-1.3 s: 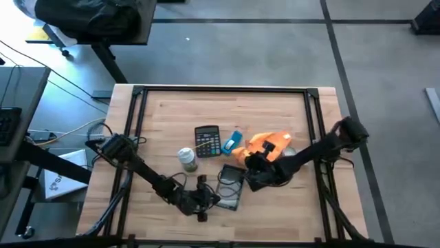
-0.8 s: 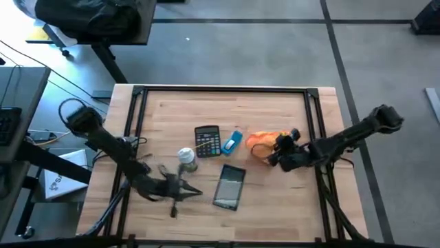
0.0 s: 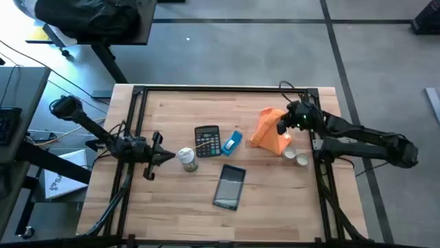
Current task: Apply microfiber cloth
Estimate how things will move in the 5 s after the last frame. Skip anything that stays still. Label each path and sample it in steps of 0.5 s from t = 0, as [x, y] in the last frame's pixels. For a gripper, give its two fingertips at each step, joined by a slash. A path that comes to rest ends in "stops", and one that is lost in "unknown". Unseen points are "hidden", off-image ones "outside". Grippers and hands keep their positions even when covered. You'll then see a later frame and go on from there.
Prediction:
orange microfiber cloth: [271, 132] [274, 114] [279, 83] [254, 116] [228, 148] [203, 180] [210, 184] [217, 187] [217, 183] stops
left gripper: [175, 156]/[175, 154] [176, 143]/[176, 141] [175, 140]/[175, 138] [175, 141]/[175, 140] [175, 143]/[175, 141] [175, 144]/[175, 143] [176, 143]/[176, 141] [176, 141]/[176, 140] [174, 140]/[174, 138] [175, 141]/[175, 139] [175, 145]/[175, 144]
right gripper: [278, 124]/[278, 126] [281, 104]/[282, 106] [284, 92]/[285, 94] [256, 115]/[257, 118] [228, 139]/[228, 141] [199, 163]/[200, 165] [211, 167]/[212, 169] [222, 172]/[223, 174] [222, 156]/[224, 163] [247, 145]/[247, 148] [263, 144]/[264, 146]

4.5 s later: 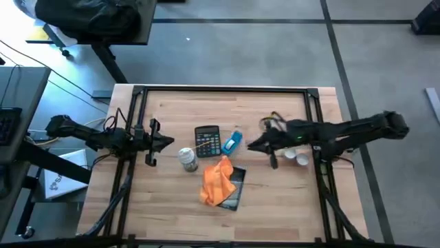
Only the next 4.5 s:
left gripper: [175, 141]/[175, 139] [175, 145]/[175, 144] [175, 150]/[175, 149] [175, 145]/[175, 143] stops
right gripper: [247, 145]/[247, 148] [263, 144]/[264, 146] [280, 142]/[280, 143] [278, 143]/[278, 144] stops

